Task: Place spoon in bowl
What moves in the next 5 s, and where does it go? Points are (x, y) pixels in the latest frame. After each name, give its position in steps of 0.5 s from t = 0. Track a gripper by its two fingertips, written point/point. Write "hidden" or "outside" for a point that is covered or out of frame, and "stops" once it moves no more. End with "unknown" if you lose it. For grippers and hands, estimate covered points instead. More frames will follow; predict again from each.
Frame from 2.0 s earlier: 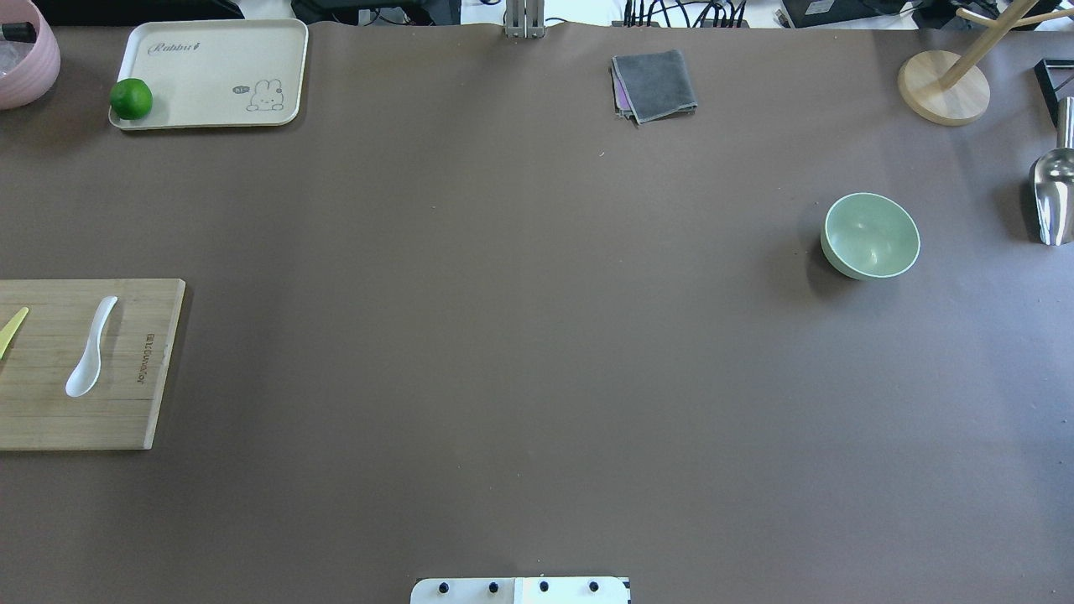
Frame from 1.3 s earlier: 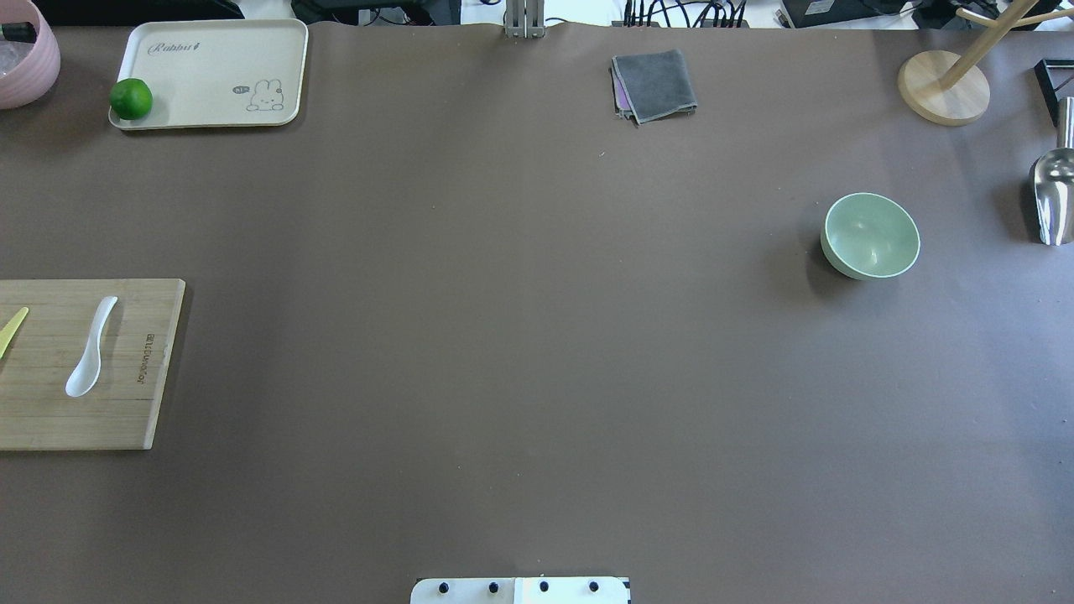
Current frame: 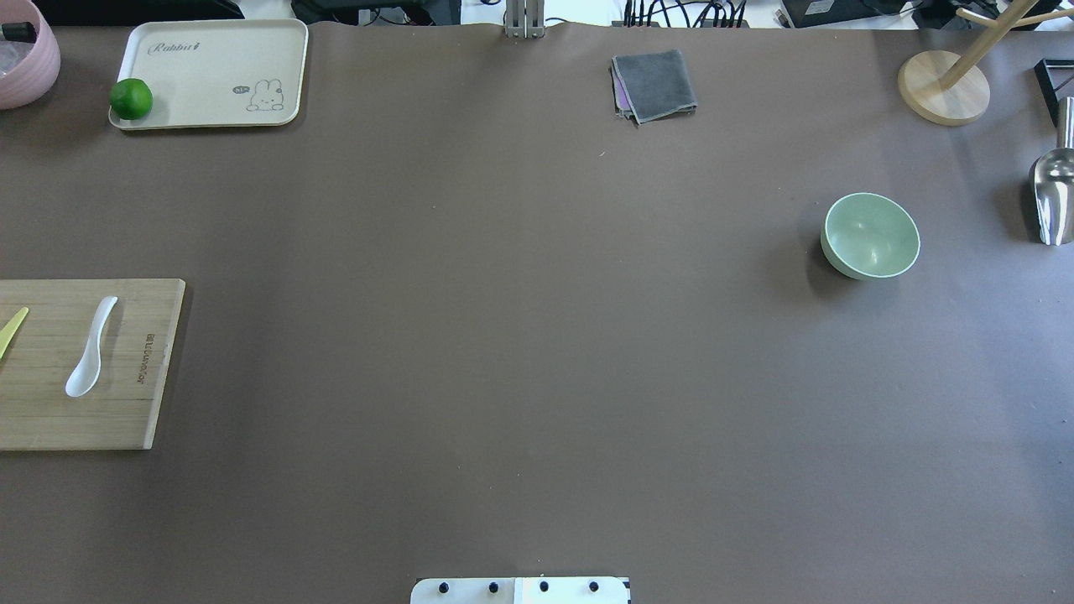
light green bowl: (871, 237) (871, 237) (871, 237) (871, 237) (871, 237) (871, 237) (867, 236) (856, 235) (785, 224) (689, 271) (632, 306)
robot's left gripper: outside outside outside outside outside outside/(1, 253) outside/(36, 274) (24, 296)/(82, 304) (53, 306)/(103, 315) (79, 315)/(122, 322) (86, 320)/(120, 325)
robot's right gripper: outside outside outside (1025, 243)/outside (942, 225)/(999, 229) (890, 218)/(943, 220) (876, 227)/(921, 229) (879, 227)/(894, 228) (821, 229)/(824, 229) (729, 285)/(732, 286) (638, 340)/(641, 340)

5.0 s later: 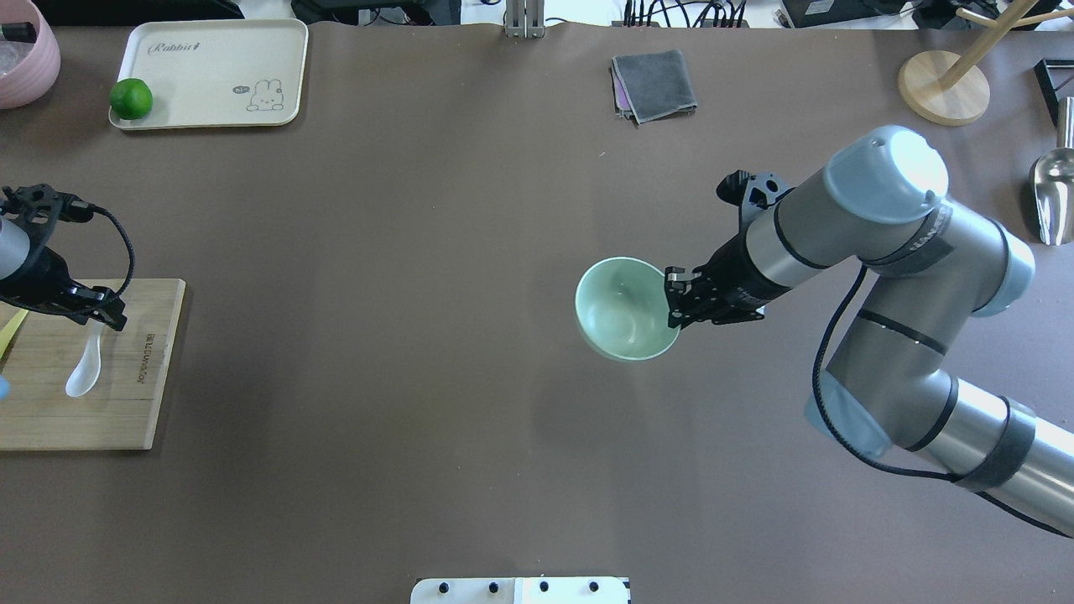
light green bowl: (628, 309) (538, 363) (514, 384) (507, 413) (503, 404) stops
white soup spoon: (91, 349) (91, 347) (138, 317) (344, 297) (393, 301) (486, 363) (500, 385) stops
robot's left gripper: (87, 320)/(119, 325) (100, 321)/(111, 323) (170, 277)/(180, 278) (348, 261)/(359, 260) (438, 283)/(450, 281) (482, 328)/(494, 327) (446, 325)/(489, 323) (271, 262)/(336, 272) (47, 226)/(106, 254) outside outside
robot's right gripper: (633, 343)/(636, 344) (577, 379)/(580, 380) (556, 400)/(559, 401) (553, 408)/(560, 410) (545, 381)/(600, 397) (634, 324)/(695, 344) (716, 297)/(777, 312) (820, 276)/(881, 283) (950, 255)/(1011, 253) (1064, 248)/outside outside

